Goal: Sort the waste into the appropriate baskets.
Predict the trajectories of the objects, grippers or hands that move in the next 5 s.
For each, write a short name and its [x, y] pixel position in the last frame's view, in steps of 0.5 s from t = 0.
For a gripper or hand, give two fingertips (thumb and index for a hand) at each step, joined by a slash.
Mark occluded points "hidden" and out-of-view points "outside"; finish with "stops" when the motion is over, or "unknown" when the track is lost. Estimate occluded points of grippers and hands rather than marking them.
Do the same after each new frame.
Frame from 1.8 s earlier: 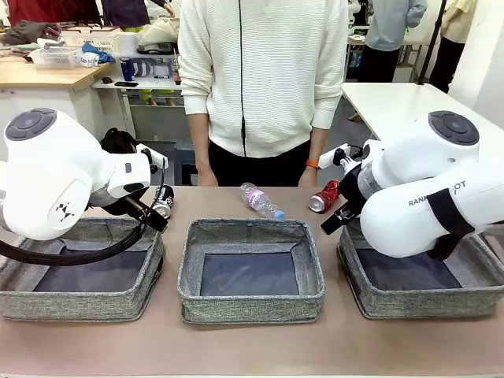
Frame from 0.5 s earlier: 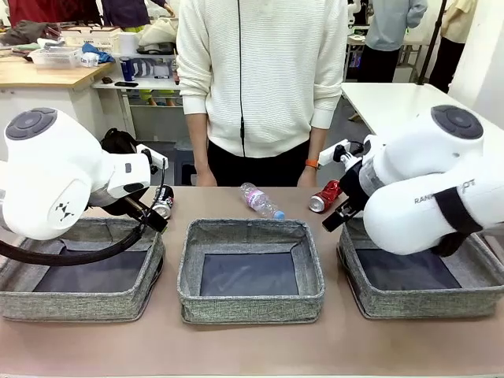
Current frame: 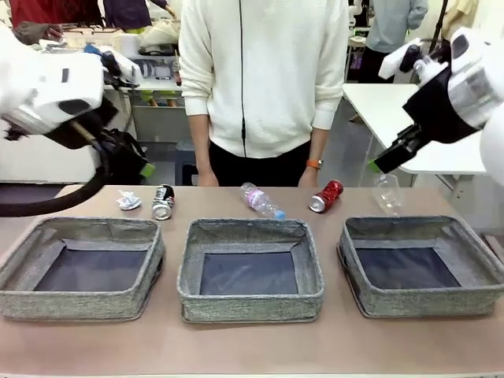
hand on the left: [216, 195]/[209, 203] [214, 195]/[207, 203] [215, 195]/[207, 203] [215, 195]/[208, 203] [218, 192]/[210, 201] [200, 168]/[186, 174] [170, 156]/[146, 164] [163, 165]/[134, 178] stops
robot's left gripper: [149, 171]/[121, 149] [161, 185]/[135, 167] [101, 155]/[119, 164] [22, 133]/[51, 164] [37, 141]/[67, 171] [32, 142]/[62, 171] [33, 142]/[63, 171] [32, 141]/[62, 171] [68, 142]/[73, 163] [118, 157]/[95, 155] [121, 158]/[98, 158]
robot's right gripper: [396, 141]/[368, 166] [375, 150]/[350, 174] [366, 137]/[370, 139] [438, 130]/[473, 99] [424, 127]/[462, 97] [430, 129]/[467, 99] stops

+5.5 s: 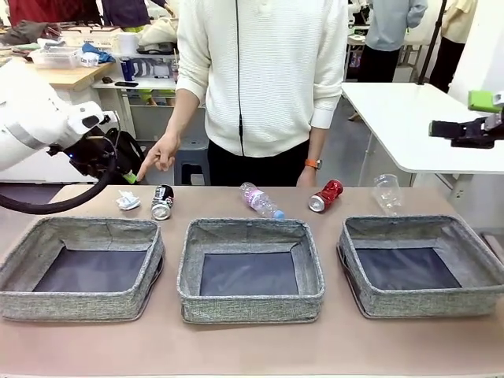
crumpled white paper: [128, 201] [128, 201] [129, 201] [132, 202] [134, 203] [135, 203] [132, 201] [93, 174] [64, 128] [63, 136] [150, 117]
hand on the left: [165, 167]/[137, 180] [167, 167]/[140, 181] [168, 167]/[142, 182] [168, 167]/[142, 182] [168, 167]/[142, 183] [167, 167]/[142, 182] [167, 166]/[144, 181] [173, 169]/[176, 175] [188, 189]/[183, 198] [184, 189]/[179, 198] [184, 189]/[179, 198]
hand on the right: [298, 194]/[305, 202] [298, 194]/[305, 202] [298, 194]/[305, 202] [298, 193]/[304, 202] [298, 193]/[304, 202] [297, 193]/[303, 202] [294, 193]/[301, 202] [291, 191]/[297, 200] [278, 187]/[283, 196] stops
robot's left gripper: [133, 182]/[109, 183] [138, 192]/[114, 194] [141, 199]/[117, 200] [142, 199]/[124, 200] [137, 201]/[131, 201] [135, 201]/[133, 201] [134, 200]/[131, 200] [89, 166]/[86, 167] [63, 121]/[60, 122] [64, 130]/[61, 130] [157, 107]/[152, 108]

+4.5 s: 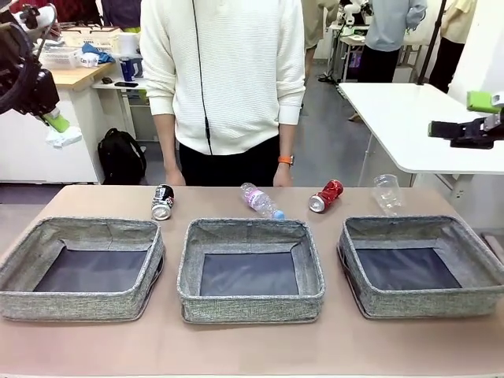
crumpled white paper: [63, 136] [150, 117] [206, 94] [236, 66] [247, 54] [247, 54] [248, 54] [248, 54] [252, 60] [263, 75] [274, 91]
hand on the left: [184, 189]/[179, 198] [184, 189]/[179, 198] [186, 189]/[181, 199] [194, 190]/[188, 200] [204, 191]/[197, 200] [206, 191]/[199, 200] [208, 186]/[201, 196] [234, 181]/[225, 198] [253, 178]/[243, 200] stops
hand on the right: [275, 189]/[281, 198] [278, 188]/[283, 197] [280, 188]/[286, 197] [289, 190]/[295, 198] [296, 192]/[301, 201] stops
robot's left gripper: [64, 130]/[61, 130] [157, 107]/[152, 108] [201, 76]/[195, 76] [237, 49]/[231, 49] [243, 41]/[238, 41] [243, 41]/[238, 41] [243, 41]/[238, 41] [243, 41]/[238, 41] [243, 41]/[238, 41] [243, 41]/[238, 41] [270, 65]/[264, 65]

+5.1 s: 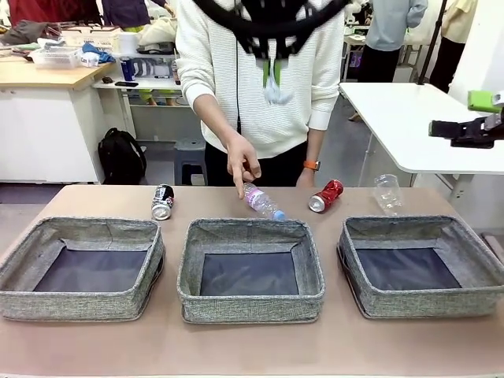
crumpled white paper: [276, 94] [248, 186] [226, 259] [228, 254] [230, 284] stops
hand on the left: [251, 177]/[241, 198] [251, 177]/[240, 198] [250, 177]/[239, 198] [250, 177]/[239, 198] [250, 178]/[239, 198] [225, 185]/[216, 199] [203, 190]/[196, 199] [194, 190]/[187, 199] [193, 191]/[187, 200] [206, 191]/[200, 200] [209, 191]/[202, 200]
hand on the right: [298, 194]/[304, 202] [298, 193]/[303, 202] [297, 193]/[302, 202] [296, 193]/[302, 202] [296, 193]/[302, 202] [294, 192]/[299, 201] [290, 192]/[296, 200] [280, 190]/[287, 198] [283, 190]/[288, 198] [291, 192]/[297, 201] [294, 189]/[300, 197]
robot's left gripper: [275, 83]/[270, 83] [264, 179]/[259, 179] [228, 250]/[224, 250] [241, 241]/[218, 242] [247, 235]/[221, 237] [258, 225]/[213, 230] [232, 165]/[188, 184] [91, 114]/[82, 158] [41, 81]/[63, 133] [41, 70]/[65, 122] [40, 71]/[64, 123]

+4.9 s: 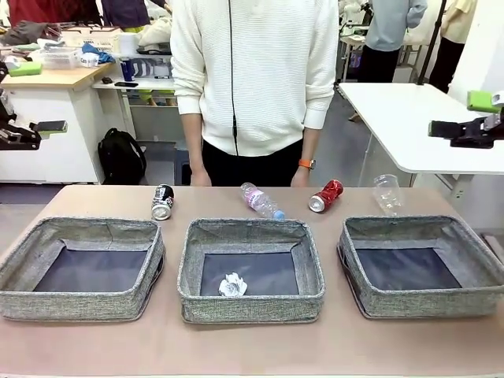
hand on the right: [293, 193]/[299, 202] [298, 172]/[302, 179] [324, 155]/[340, 165] [347, 150]/[376, 165] [347, 149]/[376, 164] [348, 148]/[376, 164] [348, 148]/[376, 163] [350, 148]/[377, 163] stops
robot's right gripper: [430, 128]/[466, 98] [430, 128]/[466, 98] [430, 128]/[466, 98] [429, 130]/[463, 102] [444, 129]/[436, 133] [476, 114]/[452, 127] [451, 142]/[426, 151] [419, 163]/[393, 166] [418, 164]/[392, 166] [413, 179]/[386, 178] [408, 190]/[381, 189]

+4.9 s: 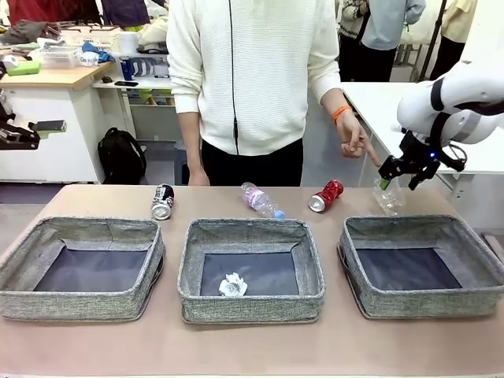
clear plastic cup: [387, 195] [387, 195] [387, 195] [389, 195] [390, 195] [420, 177] [450, 165] [467, 164] [434, 107] [369, 75] [321, 51]
hand on the left: [208, 191]/[201, 200] [208, 191]/[200, 200] [207, 191]/[200, 200] [207, 191]/[200, 200] [207, 191]/[199, 200] [205, 191]/[198, 200] [200, 191]/[193, 200] [191, 191]/[185, 200] [199, 191]/[193, 200] [216, 191]/[209, 200] [213, 191]/[206, 200]
hand on the right: [352, 150]/[380, 165] [351, 150]/[379, 166] [351, 151]/[378, 168] [350, 151]/[377, 168] [350, 151]/[377, 168] [328, 154]/[338, 165] [303, 168]/[304, 176] [284, 189]/[290, 198] [291, 190]/[298, 198] [305, 192]/[310, 201] [303, 194]/[308, 203]
robot's right gripper: [410, 187]/[383, 186] [405, 194]/[379, 192] [401, 197]/[378, 195] [394, 198]/[386, 197] [397, 197]/[385, 196] [420, 182]/[407, 180] [479, 165]/[463, 162] [477, 169]/[461, 166] [447, 117]/[428, 114] [381, 87]/[357, 84] [336, 55]/[310, 56]

